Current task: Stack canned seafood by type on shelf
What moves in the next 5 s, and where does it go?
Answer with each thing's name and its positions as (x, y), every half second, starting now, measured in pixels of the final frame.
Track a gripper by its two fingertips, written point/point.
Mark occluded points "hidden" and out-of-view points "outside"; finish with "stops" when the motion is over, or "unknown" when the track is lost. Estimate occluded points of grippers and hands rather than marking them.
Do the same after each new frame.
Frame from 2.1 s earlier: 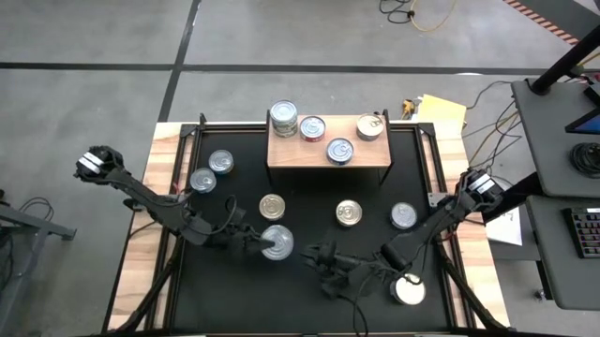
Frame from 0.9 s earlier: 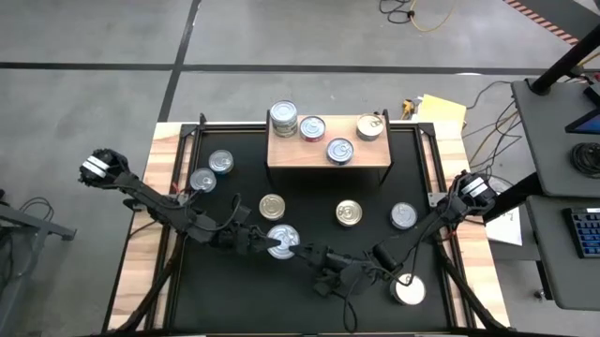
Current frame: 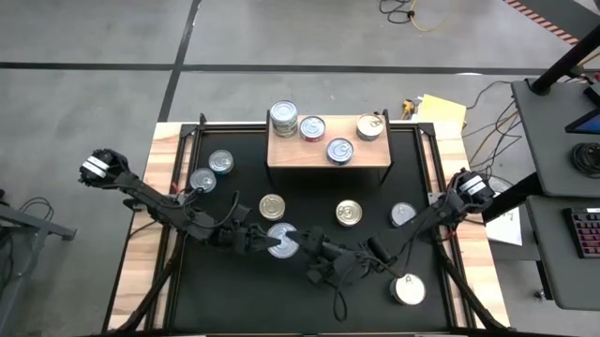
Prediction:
silver pull-tab can: (282, 241) (281, 237) (283, 229) (286, 222) (290, 214) (293, 199) (295, 180) (296, 168) (294, 166) (292, 164) (296, 158)
left gripper: (281, 242)/(278, 240) (281, 242)/(275, 230) (280, 237)/(271, 217) (281, 230)/(267, 205) (281, 224)/(264, 200) (274, 215)/(259, 193) (263, 203)/(252, 182) (256, 195)/(248, 175) (258, 195)/(247, 174) (259, 194)/(246, 173) (262, 195)/(251, 176)
right gripper: (286, 234)/(289, 239) (286, 233)/(289, 237) (288, 226)/(290, 231) (291, 218)/(293, 224) (294, 211)/(296, 216) (297, 196)/(299, 202) (299, 175)/(301, 182) (300, 162)/(301, 170) (298, 161)/(300, 169) (296, 159)/(298, 168) (298, 155)/(300, 164)

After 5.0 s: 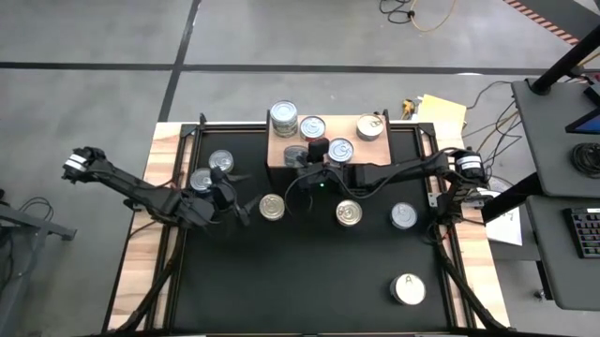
right gripper: (298, 155)/(300, 164) (298, 155)/(300, 165) (300, 154)/(301, 165) (301, 152)/(300, 166) (302, 150)/(300, 166) (304, 145)/(301, 167) (307, 141)/(304, 168) (308, 130)/(307, 155) (317, 115)/(314, 139) stops

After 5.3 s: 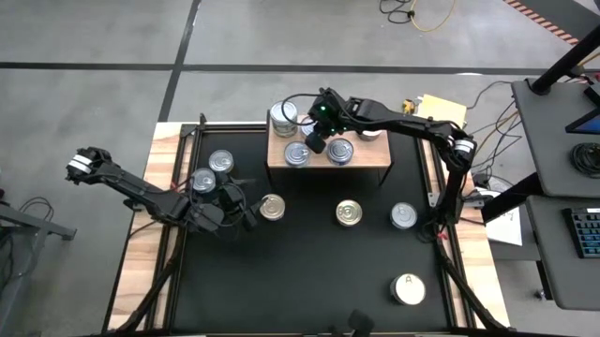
red-labelled can: (313, 129) (323, 128) (333, 127) (338, 126) stops
right gripper: (314, 116)/(311, 141) (323, 115)/(321, 140) (333, 114)/(330, 139) (338, 114)/(335, 139) (340, 114)/(337, 139) (340, 113)/(337, 140) (334, 114)/(331, 143) (322, 123)/(319, 152) (310, 132)/(306, 161) (300, 139)/(296, 168) (300, 141)/(296, 166)

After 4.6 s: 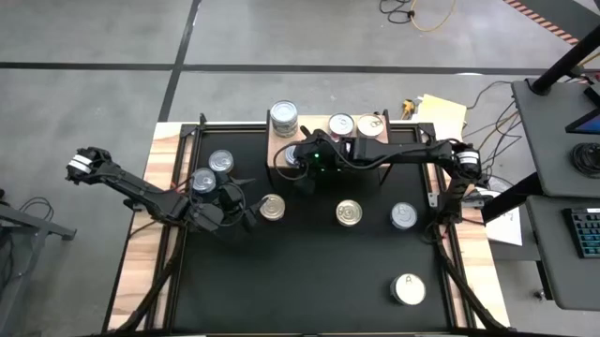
silver pull-tab can: (297, 154) (297, 154) (297, 154) (300, 150) (301, 149) (306, 144) (312, 136) (315, 129) stops
left gripper: (267, 198)/(256, 180) (269, 198)/(257, 181) (269, 198)/(258, 181) (269, 198)/(258, 181) (269, 198)/(258, 181) (269, 198)/(258, 181) (269, 198)/(258, 181) (269, 198)/(258, 181) (269, 198)/(258, 181) (270, 204)/(260, 185) (271, 213)/(263, 193)
right gripper: (300, 139)/(296, 168) (300, 141)/(296, 166) (300, 141)/(296, 166) (303, 138)/(299, 163) (304, 137)/(300, 161) (310, 132)/(304, 156) (316, 124)/(310, 148) (320, 116)/(314, 142) (322, 113)/(316, 140) (325, 126)/(320, 153) (330, 156)/(326, 180)

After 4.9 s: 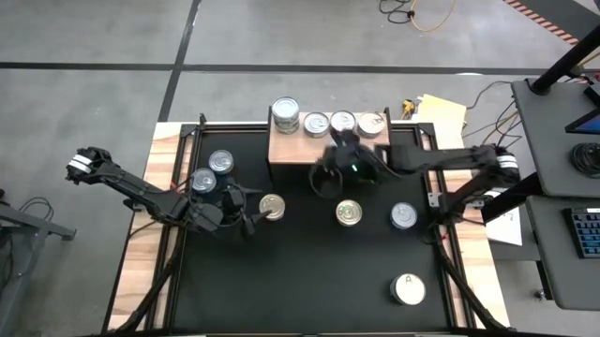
left gripper: (272, 211)/(262, 191) (265, 219)/(261, 199) (243, 213)/(239, 192) (233, 197)/(230, 176) (226, 185)/(224, 162) (224, 180)/(223, 156) stops
right gripper: (327, 146)/(323, 171) (337, 188)/(332, 209) (337, 203)/(330, 220) (337, 206)/(329, 222) (343, 199)/(336, 214) (345, 198)/(341, 208) stops

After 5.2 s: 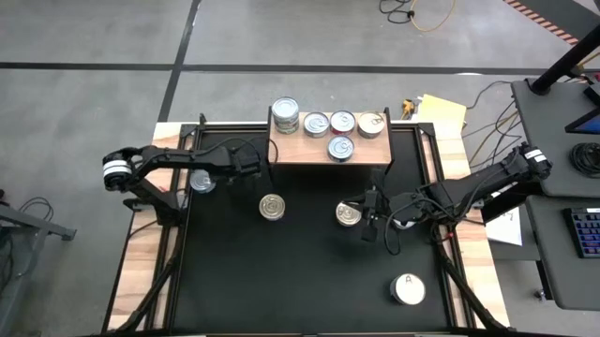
left gripper: (223, 177)/(222, 153) (223, 176)/(222, 152) (222, 180)/(223, 156) (229, 204)/(234, 181) (240, 235)/(250, 214) (241, 241)/(253, 219) (243, 246)/(255, 225) (244, 251)/(257, 231) (254, 257)/(260, 235) (259, 259)/(249, 236) (256, 259)/(246, 238)
right gripper: (343, 198)/(341, 203) (344, 198)/(342, 203) (344, 198)/(342, 203) (344, 198)/(342, 203) (344, 199)/(342, 204) (338, 205)/(336, 210) (333, 211)/(331, 216) (328, 218)/(326, 222) (314, 227)/(312, 232) (294, 238)/(293, 243) (284, 240)/(284, 245)

